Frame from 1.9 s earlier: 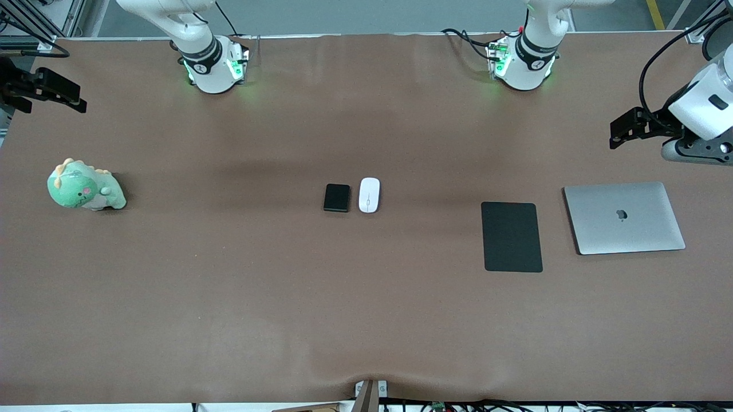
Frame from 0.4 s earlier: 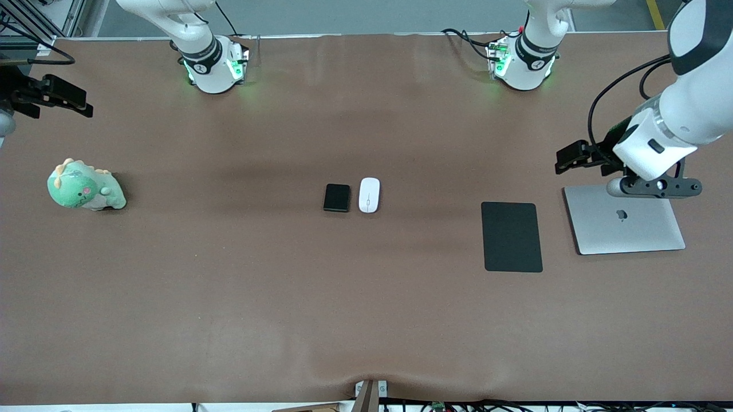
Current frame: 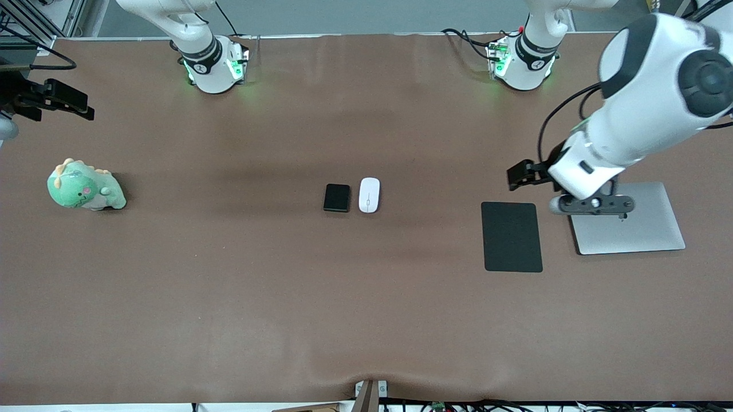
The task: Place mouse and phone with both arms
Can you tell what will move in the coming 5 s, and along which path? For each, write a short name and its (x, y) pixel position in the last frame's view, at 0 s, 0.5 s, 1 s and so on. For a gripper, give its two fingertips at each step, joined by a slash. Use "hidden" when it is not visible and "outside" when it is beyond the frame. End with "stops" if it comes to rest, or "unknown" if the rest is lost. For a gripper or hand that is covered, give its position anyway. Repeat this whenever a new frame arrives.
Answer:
robot's left gripper: (511, 187)/(552, 188) (451, 184)/(491, 182) (388, 163)/(426, 162) (356, 162)/(391, 164) (350, 179)/(382, 181) (349, 189)/(379, 190) (352, 194)/(381, 195) (355, 195)/(384, 196) (360, 197)/(382, 198) (358, 200)/(376, 200) (360, 205)/(380, 204)
robot's right gripper: (44, 116)/(92, 115) (43, 116)/(92, 115) (44, 117)/(93, 116) (49, 120)/(97, 119) (61, 129)/(107, 127) (81, 141)/(125, 138) (107, 153)/(147, 149) (122, 159)/(160, 156) (140, 162)/(178, 161) (151, 162)/(189, 162) (196, 171)/(232, 171)

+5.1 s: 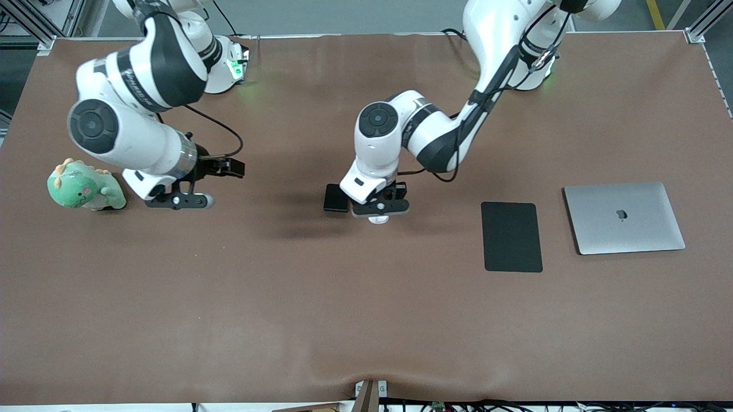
white computer mouse: (378, 206) (396, 216) hidden hidden (508, 230) (512, 232) (512, 235) stops
small black phone: (337, 198) (337, 198) (337, 198) (337, 198) (337, 198) (337, 198) (333, 201) (319, 204) (290, 205) (253, 199) (226, 198)
robot's left gripper: (366, 208)/(386, 207) (385, 219)/(406, 215) (423, 229)/(445, 223) (470, 235)/(492, 230) (505, 240)/(527, 239) (506, 240)/(526, 241) (503, 240)/(523, 242) (502, 240)/(523, 242) (500, 241)/(531, 244) (531, 230)/(567, 232) (556, 216)/(597, 217)
robot's right gripper: (206, 174)/(241, 174) (252, 188)/(285, 190) (288, 200)/(319, 202) (311, 201)/(340, 203) (320, 195)/(348, 198) (324, 198)/(351, 202) (324, 198)/(347, 202) (307, 202)/(330, 207) (276, 203)/(300, 208) (241, 197)/(264, 202) (207, 200)/(231, 202)

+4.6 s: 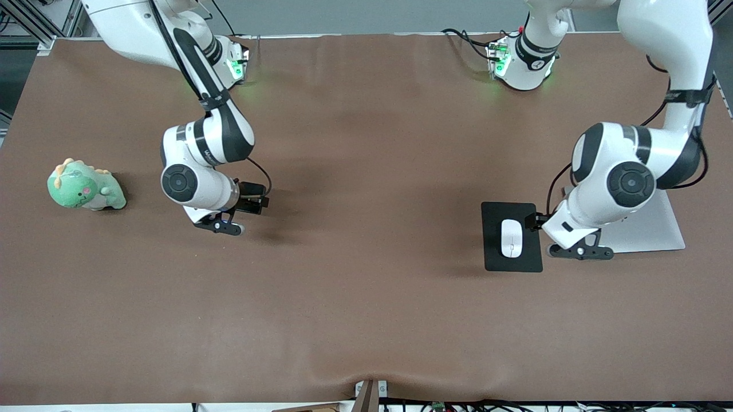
small black phone: (250, 198) (223, 198) (196, 198) (173, 198) stops
robot's left gripper: (534, 229)/(570, 230) (559, 215)/(601, 215) (606, 173)/(652, 173) (628, 143)/(677, 143) (630, 134)/(679, 135) (642, 137)/(693, 136) (641, 137)/(690, 137) (641, 138)/(691, 137) (642, 137)/(692, 138) (647, 136)/(698, 138) (648, 136)/(699, 138)
robot's right gripper: (238, 197)/(262, 202) (203, 200)/(227, 203) (167, 200)/(190, 202) (161, 199)/(183, 199) (161, 197)/(183, 197) (158, 199)/(185, 199) (136, 198)/(166, 196) (120, 200)/(152, 196) (78, 195)/(118, 187) (43, 173)/(89, 163) (23, 136)/(73, 126)

